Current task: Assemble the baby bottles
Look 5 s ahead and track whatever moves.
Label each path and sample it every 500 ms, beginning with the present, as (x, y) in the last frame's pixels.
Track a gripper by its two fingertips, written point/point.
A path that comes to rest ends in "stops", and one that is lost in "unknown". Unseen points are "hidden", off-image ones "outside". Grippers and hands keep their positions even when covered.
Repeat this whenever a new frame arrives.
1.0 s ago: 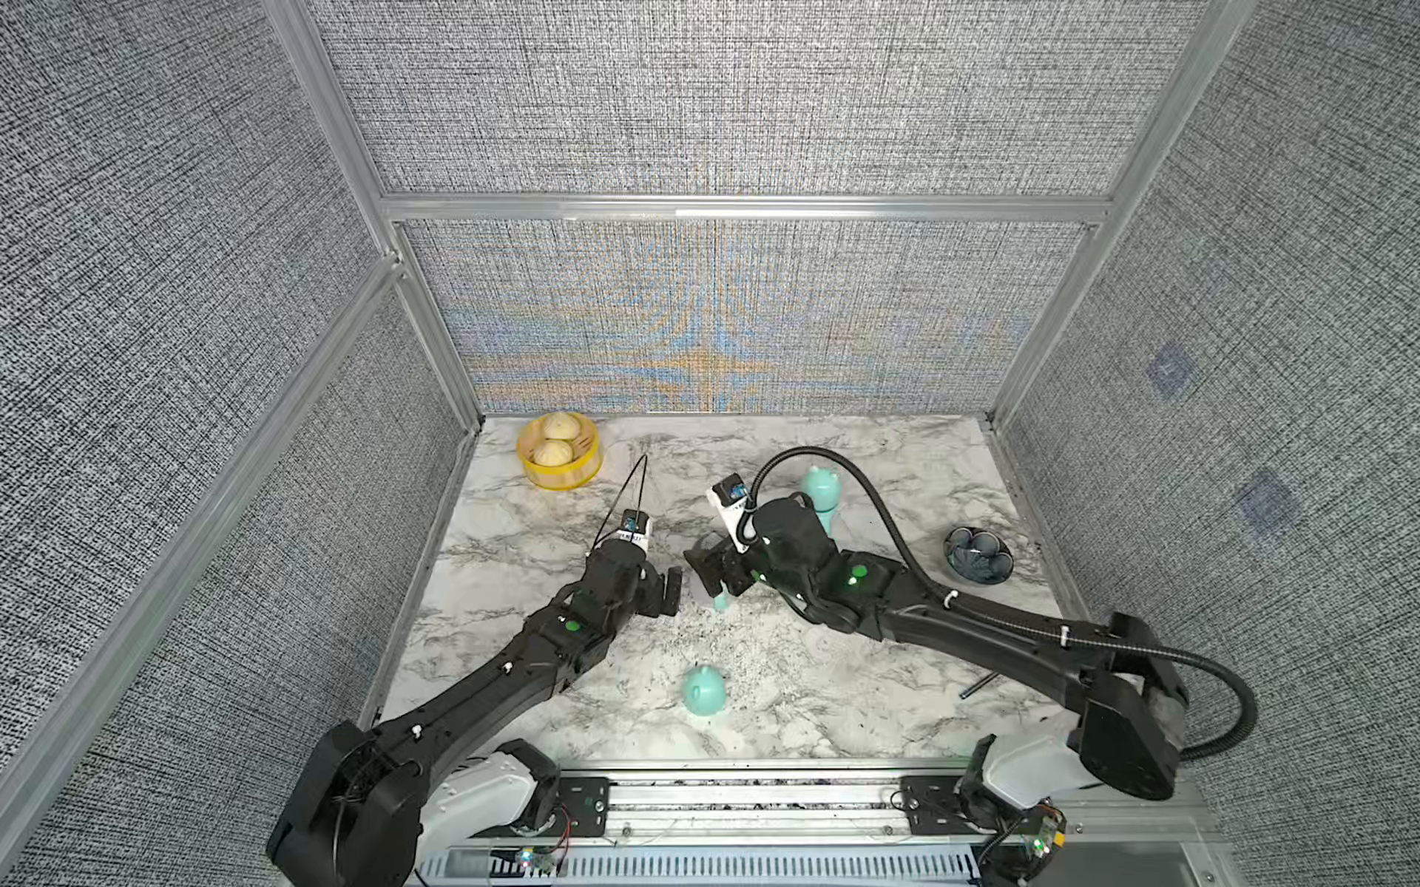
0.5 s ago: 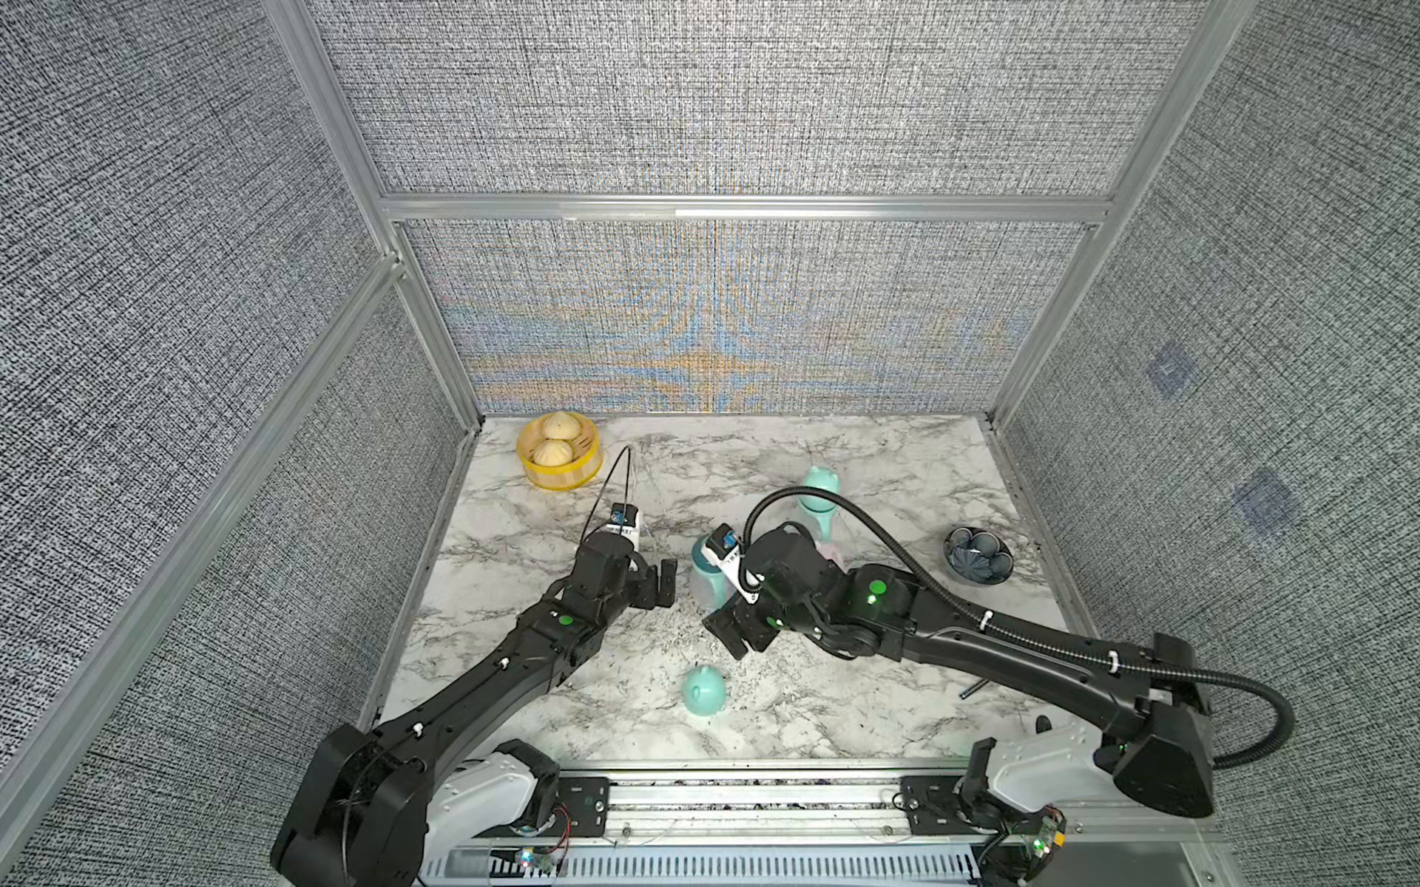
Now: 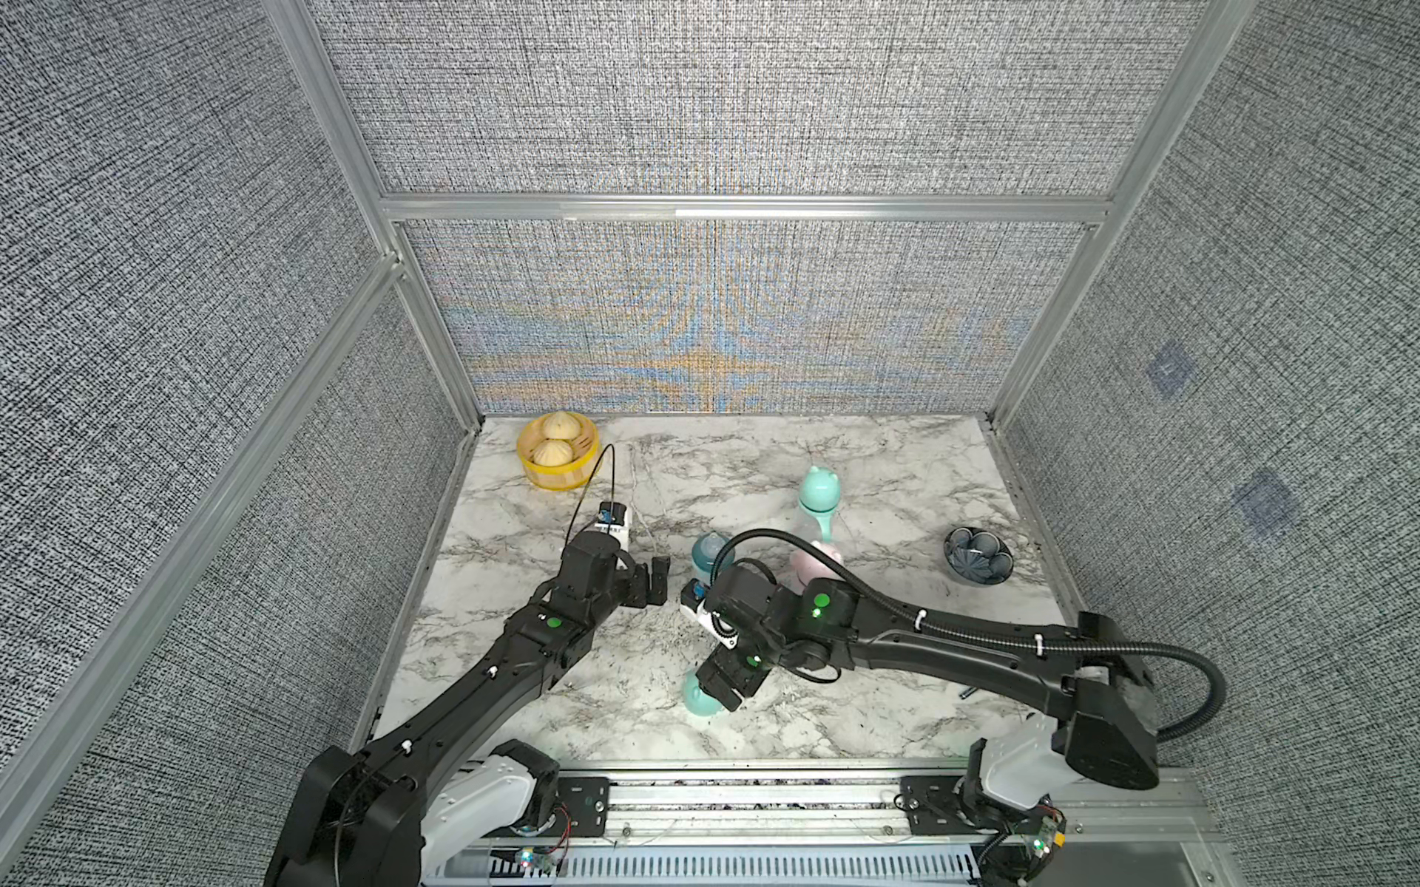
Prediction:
teal bottle cap: (703, 692) hidden hidden hidden hidden hidden hidden (712, 548) stops
robot's right gripper: (705, 685)/(738, 638) (688, 709)/(718, 663) (681, 711)/(707, 669) (683, 707)/(705, 671) (680, 670)/(706, 633) (704, 583)/(733, 551) (700, 555)/(728, 526) stops

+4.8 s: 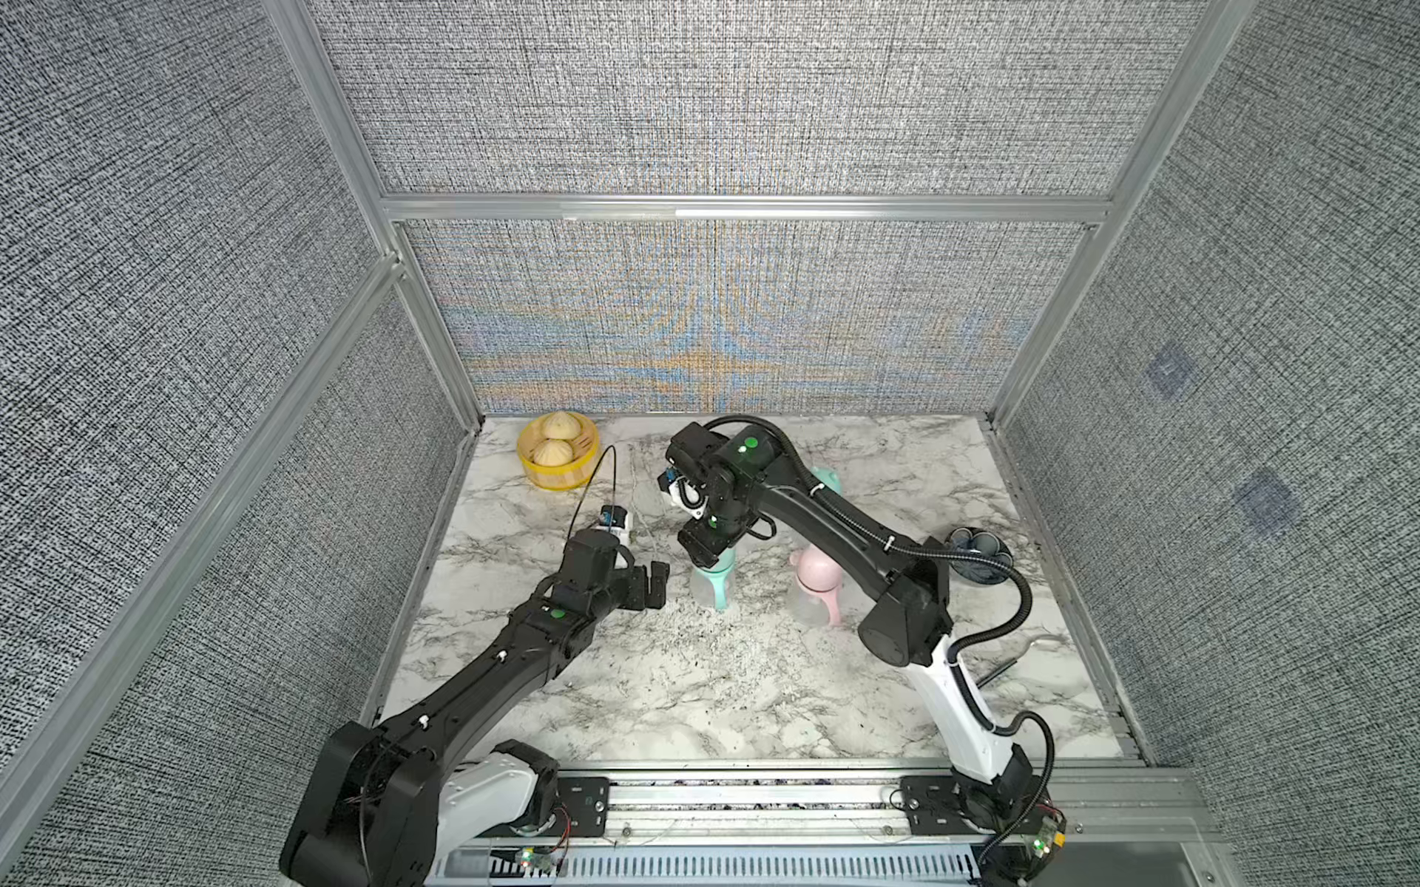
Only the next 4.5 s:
robot's left gripper: (612, 563)/(667, 569) (612, 562)/(667, 568) (613, 563)/(667, 568) (613, 560)/(668, 566) (604, 515)/(662, 517) (556, 499)/(614, 504) (544, 533)/(599, 538) (534, 531)/(590, 530) stops
robot's right gripper: (701, 561)/(726, 535) (701, 566)/(726, 539) (702, 562)/(728, 535) (694, 549)/(724, 517) (743, 516)/(788, 476) (883, 493)/(944, 485) (919, 536)/(977, 541) (901, 542)/(955, 544) (894, 533)/(947, 534) (893, 531)/(945, 531)

